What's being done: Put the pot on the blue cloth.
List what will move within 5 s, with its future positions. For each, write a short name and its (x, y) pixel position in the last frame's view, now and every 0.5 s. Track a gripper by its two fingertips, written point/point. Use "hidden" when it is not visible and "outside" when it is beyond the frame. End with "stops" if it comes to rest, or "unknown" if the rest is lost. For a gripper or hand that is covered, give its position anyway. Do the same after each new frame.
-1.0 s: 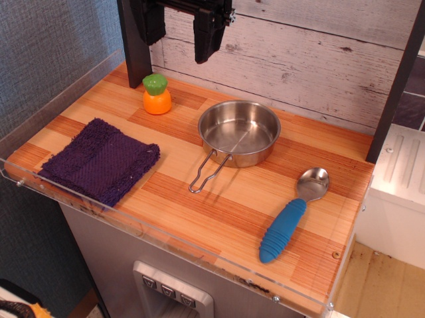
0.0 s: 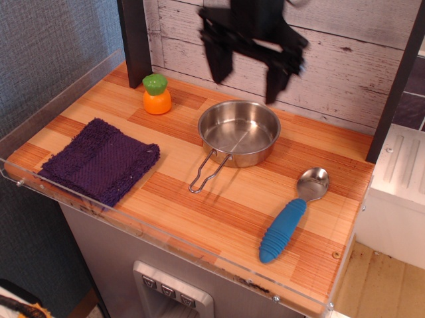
steel pot with wire handle: (238, 136) (238, 136) (238, 136) (240, 135) (244, 133) (208, 94) (118, 109) (91, 123) (64, 136) (55, 141) (72, 154)
black robot gripper: (219, 82)/(270, 103) (234, 116)/(279, 136) (249, 150)/(289, 169) (263, 149)/(285, 162) (274, 149)/(282, 154) (244, 113)/(253, 117) (159, 127)/(169, 131) (134, 136)/(144, 140) (108, 146)/(120, 150) (93, 145)/(109, 149) (95, 130)/(134, 132)

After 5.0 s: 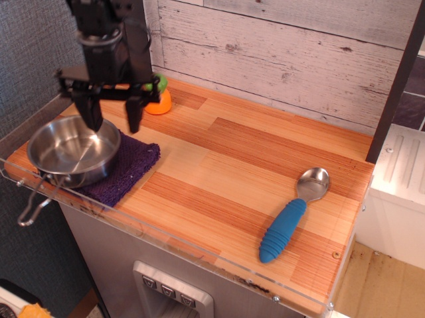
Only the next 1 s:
black robot gripper: (95, 130)/(134, 132) (119, 91)/(163, 95) (138, 67)/(182, 74)

